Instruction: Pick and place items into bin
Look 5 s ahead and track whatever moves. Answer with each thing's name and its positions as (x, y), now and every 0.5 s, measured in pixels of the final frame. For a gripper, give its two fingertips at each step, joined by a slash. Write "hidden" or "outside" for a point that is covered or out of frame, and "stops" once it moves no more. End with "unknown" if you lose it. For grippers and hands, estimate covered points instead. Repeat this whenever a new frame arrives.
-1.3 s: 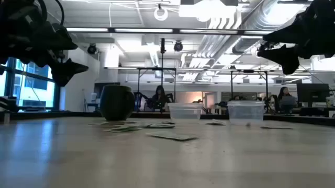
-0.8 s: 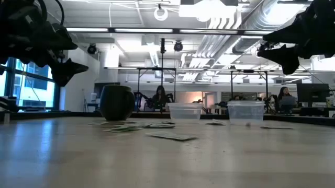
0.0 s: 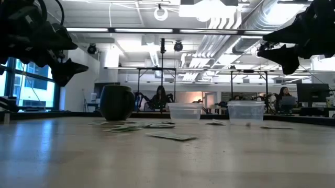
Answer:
green tea packet: (276, 128) (276, 128) (276, 128) (276, 128) (276, 128) (276, 128) (276, 128) (276, 128) (276, 128) (275, 126) (250, 103)
robot's left gripper: (87, 70)/(76, 47) (87, 70)/(76, 47) (92, 67)/(83, 45) (98, 50)/(93, 25) (100, 30)/(93, 5) (101, 33)/(92, 6) (99, 41)/(89, 14) (98, 46)/(89, 20) stops
robot's right gripper: (263, 40)/(258, 54) (263, 40)/(258, 54) (263, 40)/(258, 54) (259, 41)/(258, 54) (270, 18)/(268, 36) (254, 12)/(252, 32) (292, 76)/(290, 78) (299, 112)/(292, 112) (284, 135)/(277, 130) (279, 134)/(277, 131) (265, 114)/(265, 114)

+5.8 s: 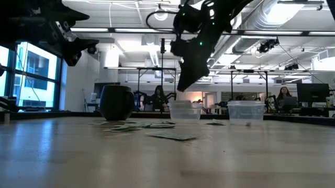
green tea packet: (181, 105) (183, 113) (184, 121) stops
clear plastic bin: (246, 113) (246, 113) (246, 113) (247, 113) (254, 113) stops
robot's right gripper: (179, 90)/(181, 90) (209, 88)/(207, 88) (218, 111)/(214, 106) (215, 112)/(215, 110) (225, 116)/(221, 113) (221, 116)/(213, 114) (219, 124)/(210, 120) (223, 125)/(214, 123) (224, 128)/(223, 128) (222, 113)/(222, 113) (221, 116)/(212, 113)

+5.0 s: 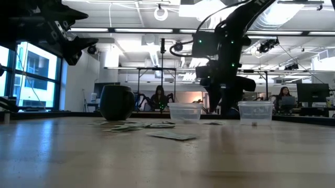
green tea packet: (217, 123) (219, 121) (221, 119) (222, 118) (224, 121) (224, 122) (225, 121) (227, 119) (210, 104) (184, 96) (186, 119)
robot's right gripper: (221, 116)/(212, 113) (223, 124)/(212, 121) (224, 127)/(214, 125) (228, 121)/(224, 121) (213, 97)/(212, 97) (233, 121)/(224, 120) (233, 128)/(224, 126) (227, 125)/(226, 125) (212, 101)/(212, 101) (185, 104)/(185, 104) (206, 98)/(201, 98)

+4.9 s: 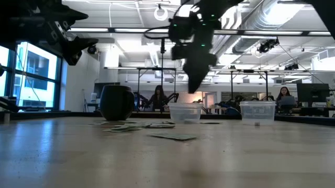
green tea packet: (137, 125) (137, 125) (137, 125) (137, 125) (137, 125) (137, 125) (137, 125) (138, 124) (150, 119) (166, 104) (183, 88)
robot's left gripper: (98, 42)/(87, 16) (99, 41)/(87, 14) (101, 7)/outside (124, 11)/outside (115, 67)/(114, 63) (121, 105)/(122, 111) (122, 115)/(122, 123) (133, 126)/(132, 127) (139, 131)/(139, 131) (158, 82)/(158, 82) (180, 91)/(180, 91)
robot's right gripper: (194, 94)/(191, 94) (212, 114)/(206, 110) (222, 106)/(216, 101) (234, 107)/(227, 102) (227, 92)/(223, 88) (236, 84)/(233, 80) (233, 81)/(232, 77) (233, 81)/(233, 77) (232, 81)/(234, 77) (230, 80)/(232, 76) (241, 68)/(245, 64)

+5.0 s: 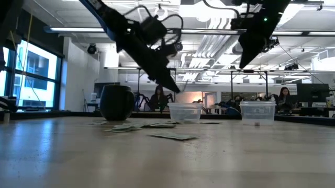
green tea packet: (183, 88) (184, 119) stops
green tea packet: (98, 123) (98, 123) (98, 123) (98, 123) (98, 123) (98, 123) (98, 122) (133, 92) (153, 101) (173, 110) (193, 119)
robot's left gripper: (180, 91)/(180, 91) (168, 100)/(172, 100) (124, 95)/(122, 93) (92, 113)/(92, 113) (93, 113)/(108, 108) (92, 119)/(109, 116) (93, 124)/(102, 125) (138, 91)/(140, 91) (187, 77)/(188, 77) (190, 92)/(195, 91) (177, 79)/(183, 74)
robot's right gripper: (241, 68)/(245, 64) (241, 66)/(245, 63) (221, 83)/(214, 80) (213, 92)/(203, 88) (215, 94)/(209, 90) (213, 94)/(208, 89) (217, 97)/(213, 91) (216, 84)/(215, 80) (237, 58)/(241, 56) (245, 56)/(248, 55) (225, 64)/(229, 64)

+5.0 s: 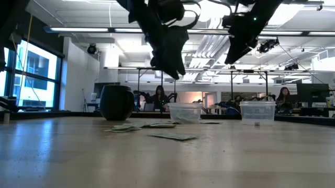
green tea packet: (184, 121) (184, 121) (184, 121) (182, 121) (178, 121) stops
green tea packet: (186, 119) (186, 119) (186, 119) (183, 119) (180, 119) stops
green tea packet: (184, 119) (184, 119) (184, 119) (181, 119) (178, 119) stops
green tea packet: (193, 119) (193, 119) (193, 119) (193, 119) (193, 119) (193, 119) (193, 119) (193, 119) (192, 120) (187, 90) (180, 117)
clear plastic bin: (185, 113) (185, 113) (185, 113) (183, 113) (179, 113) stops
robot's left gripper: (177, 79)/(183, 74) (185, 74)/(189, 70) (179, 95)/(182, 92) (171, 81)/(174, 79) (161, 73)/(164, 72) (154, 56)/(157, 54) (137, 48)/(140, 46) (132, 49)/(135, 47) stops
robot's right gripper: (225, 64)/(229, 64) (231, 69)/(237, 71) (210, 82)/(219, 87) (202, 106)/(206, 108) (191, 107)/(191, 107) (197, 105)/(201, 107) (188, 112)/(196, 112) (190, 120)/(198, 120) (196, 121)/(196, 121) (189, 93)/(189, 94) (181, 96)/(185, 97)

